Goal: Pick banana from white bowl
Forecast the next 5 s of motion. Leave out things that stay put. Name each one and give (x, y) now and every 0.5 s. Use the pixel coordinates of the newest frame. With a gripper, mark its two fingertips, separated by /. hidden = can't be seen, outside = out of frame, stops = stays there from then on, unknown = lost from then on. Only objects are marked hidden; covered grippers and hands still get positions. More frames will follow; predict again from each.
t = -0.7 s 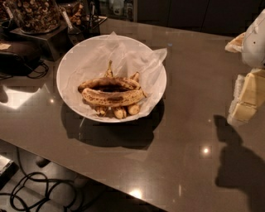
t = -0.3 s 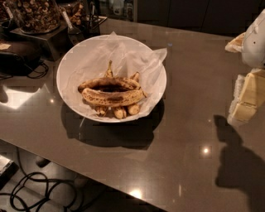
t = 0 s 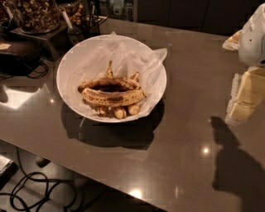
robot gripper with yellow fingers: (232, 123)/(224, 48) (206, 122)/(196, 50) (185, 122)/(177, 51) (166, 121)/(161, 52) (147, 121)/(145, 53) (141, 120)/(140, 53) (124, 120)/(127, 54) (113, 119)/(118, 57) (111, 117)/(115, 60) (115, 112)/(119, 61) (116, 112)/(119, 64)

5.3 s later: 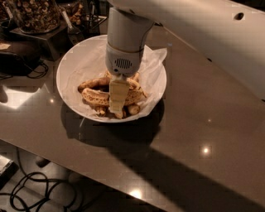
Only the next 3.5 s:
spotted ripe banana: (113, 98) (113, 98) (113, 98) (113, 98) (116, 94) (118, 87) (117, 81) (109, 89)
robot gripper with yellow fingers: (116, 112)/(119, 65) (114, 112)/(116, 77) (112, 108)/(114, 90) (112, 109)/(114, 91) (115, 105)/(117, 87) (118, 99)/(119, 80) (116, 94)/(118, 75) (108, 106)/(110, 84)

